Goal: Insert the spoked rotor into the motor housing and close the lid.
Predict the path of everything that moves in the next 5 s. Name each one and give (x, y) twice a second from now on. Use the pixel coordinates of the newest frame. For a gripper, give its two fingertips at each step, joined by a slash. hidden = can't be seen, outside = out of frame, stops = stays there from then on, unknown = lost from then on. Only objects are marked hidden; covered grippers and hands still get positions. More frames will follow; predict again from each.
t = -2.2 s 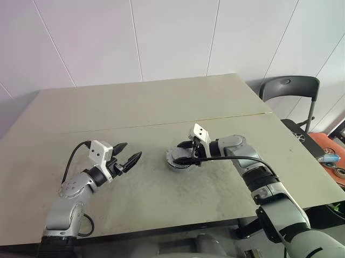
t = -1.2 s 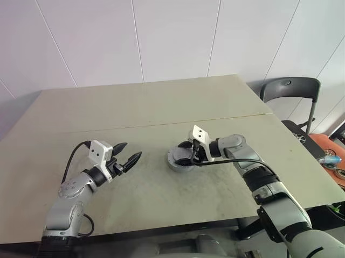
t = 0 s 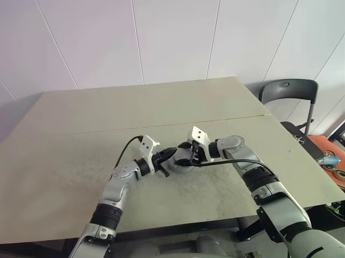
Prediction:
left gripper: (176, 148)/(177, 149) (176, 151)/(178, 152) (176, 152)/(179, 153) (175, 152)/(177, 153) (173, 152)/(175, 153) (171, 153)/(173, 154) (166, 154)/(169, 154) (166, 154)/(168, 154) (167, 152)/(169, 153) (168, 150)/(170, 151) (162, 146)/(164, 146)
right gripper: (177, 146)/(174, 162) (179, 146)/(175, 163) (180, 140)/(174, 155) (184, 134)/(176, 147) (195, 148)/(186, 154) (190, 159)/(183, 164) (184, 164)/(179, 168) (182, 164)/(177, 165) (182, 158)/(177, 157) (182, 151)/(176, 148) (180, 139)/(175, 145)

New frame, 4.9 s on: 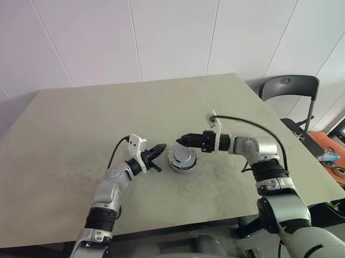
grey round lid: (182, 156) (183, 156) (183, 155) (183, 159) (183, 159) (184, 160) (185, 160) stops
left gripper: (164, 145)/(167, 145) (151, 152)/(154, 153) (149, 150)/(151, 151) (147, 149)/(149, 150) (146, 150)/(148, 150) (147, 150)/(149, 150) (153, 148)/(155, 148) (158, 146)/(160, 146) (173, 150)/(175, 150) (180, 155)/(182, 156) (179, 155)/(181, 157)
right gripper: (181, 137)/(176, 140) (177, 145)/(173, 165) (182, 142)/(177, 162) (181, 147)/(178, 163) (181, 148)/(179, 164) (182, 149)/(180, 166) (182, 149)/(180, 167) stops

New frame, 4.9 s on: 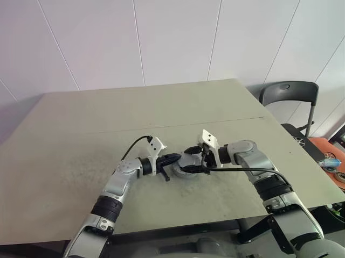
grey round lid: (186, 162) (185, 163) (185, 163) (185, 163) (184, 163) (183, 163) (182, 163) (181, 158) (180, 142) (176, 131) (172, 128)
grey motor housing: (186, 167) (185, 167) (185, 167) (185, 167) (184, 166) (183, 166) (182, 165) (181, 159) (180, 144) (176, 134) (173, 131)
left gripper: (179, 155)/(181, 156) (178, 158)/(180, 160) (180, 158)/(182, 160) (180, 158)/(183, 159) (180, 157)/(182, 157) (179, 155)/(182, 156) (179, 154)/(182, 154) (168, 143)/(170, 142) (164, 135)/(167, 130) (166, 131)/(169, 124) (169, 130)/(171, 123)
right gripper: (184, 152)/(180, 169) (185, 144)/(180, 158) (197, 148)/(189, 155) (198, 159)/(191, 164) (192, 163)/(186, 165) (190, 164)/(185, 163) (190, 164)/(185, 162) (188, 154)/(183, 151) (187, 140)/(185, 133) (183, 131)/(182, 123) (180, 127)/(179, 119)

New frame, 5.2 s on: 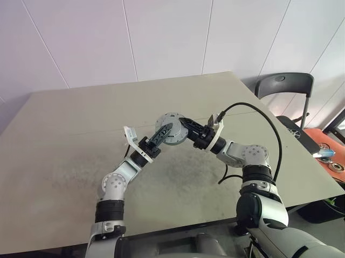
grey round lid: (172, 128) (170, 131) (140, 129) (106, 130) (93, 138) (92, 138) (100, 133) (141, 128) (148, 127) (150, 130) (156, 134)
grey motor housing: (172, 130) (171, 132) (140, 132) (107, 133) (95, 142) (93, 143) (102, 137) (142, 131) (150, 130) (152, 133) (157, 137)
left gripper: (169, 130)/(172, 123) (167, 131)/(169, 125) (136, 131)/(136, 124) (103, 133)/(100, 125) (91, 142)/(88, 133) (90, 142)/(86, 134) (97, 138)/(94, 129) (134, 129)/(134, 122) (142, 128)/(141, 120) (144, 131)/(143, 123) (150, 134)/(150, 127)
right gripper: (180, 127)/(178, 119) (177, 129)/(176, 120) (177, 126)/(177, 117) (176, 123)/(178, 113) (174, 123)/(176, 114) (173, 123)/(175, 114) (171, 126)/(172, 119) (166, 136)/(162, 134) (165, 140)/(160, 140) (167, 139)/(163, 138) (167, 139)/(163, 136)

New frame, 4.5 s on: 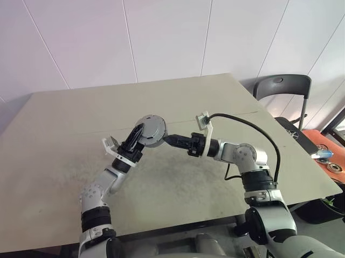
grey round lid: (150, 130) (156, 134) (161, 137) (152, 136) (143, 134) (143, 137) (146, 138) (150, 139) (153, 141) (148, 137) (151, 138)
grey motor housing: (152, 133) (157, 137) (161, 141) (153, 139) (144, 137) (144, 140) (147, 141) (150, 142) (153, 145) (149, 140) (152, 142)
left gripper: (144, 131)/(143, 123) (150, 134)/(150, 127) (154, 136)/(155, 130) (145, 133)/(145, 127) (136, 130)/(136, 124) (137, 133)/(137, 126) (140, 133)/(140, 127) (143, 134)/(143, 127) (146, 136)/(147, 130) (141, 133)/(141, 126) (144, 133)/(144, 126)

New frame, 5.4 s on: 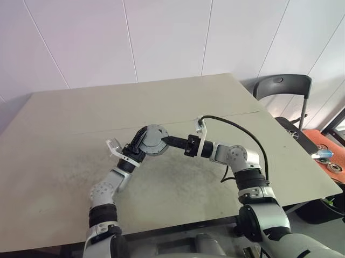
grey round lid: (154, 139) (153, 148) (152, 158) (154, 158) (155, 158) (157, 159) stops
grey motor housing: (154, 142) (154, 150) (153, 160) (155, 161) (156, 162) (157, 162) (157, 163) stops
left gripper: (147, 133)/(147, 126) (142, 136)/(143, 130) (141, 141)/(143, 137) (144, 144)/(147, 138) (134, 138)/(136, 133) (124, 133)/(125, 127) (117, 130)/(118, 124) (118, 130)/(118, 124) stops
right gripper: (166, 142)/(161, 139) (166, 147)/(161, 144) (166, 155)/(161, 152) (167, 154)/(162, 151) (166, 150)/(159, 155) (164, 146)/(156, 158) (163, 145)/(154, 161) (158, 149)/(150, 165) (157, 150)/(149, 164) (159, 150)/(152, 164) (160, 150)/(152, 163)

